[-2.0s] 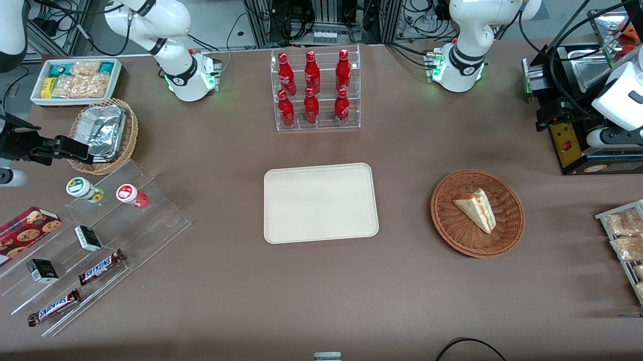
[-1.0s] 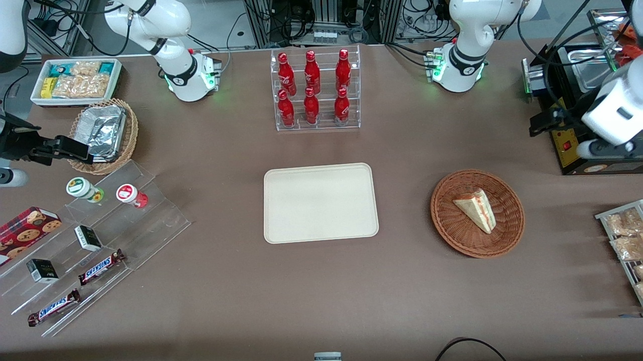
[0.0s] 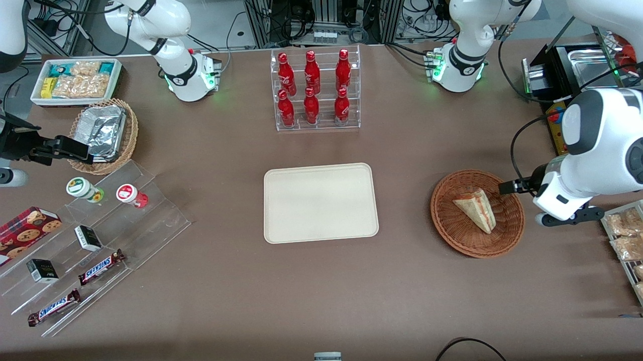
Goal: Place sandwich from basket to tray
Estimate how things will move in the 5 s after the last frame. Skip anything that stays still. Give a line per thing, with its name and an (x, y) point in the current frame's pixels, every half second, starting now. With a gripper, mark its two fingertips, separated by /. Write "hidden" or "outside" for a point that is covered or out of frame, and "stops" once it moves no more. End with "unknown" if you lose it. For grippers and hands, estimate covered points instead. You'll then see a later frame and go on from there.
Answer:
triangular sandwich: (477, 210) (477, 210) (477, 210) (477, 210) (477, 210) (477, 210) (477, 210) (477, 210) (473, 207) (453, 206) (400, 209)
gripper: (503, 190)/(536, 184) (490, 204)/(517, 192) (473, 203)/(497, 187) (473, 202)/(496, 185) (473, 203)/(494, 187) (471, 204)/(492, 187) (469, 206)/(489, 190) (471, 204)/(481, 195) (480, 196)/(484, 193) (450, 192)/(454, 190) (396, 193)/(400, 192)

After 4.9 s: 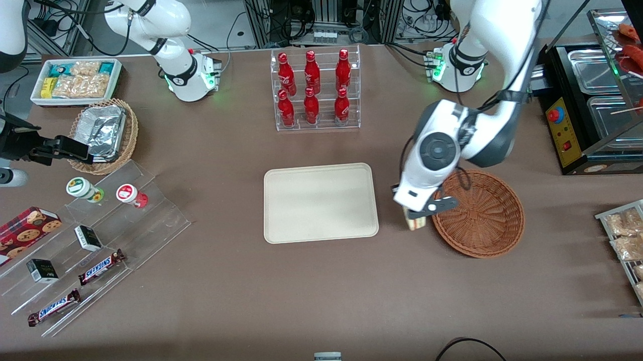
triangular sandwich: (413, 209) (362, 209) (333, 202) (325, 208) stops
gripper: (408, 192)/(413, 191) (361, 193)/(366, 192) (332, 186)/(336, 186) (322, 195)/(327, 194) (322, 196)/(326, 195) (317, 196)/(330, 193) (306, 194)/(334, 189) (319, 191)/(350, 189) (374, 199)/(407, 201) (439, 188)/(474, 195) (462, 160)/(499, 167)

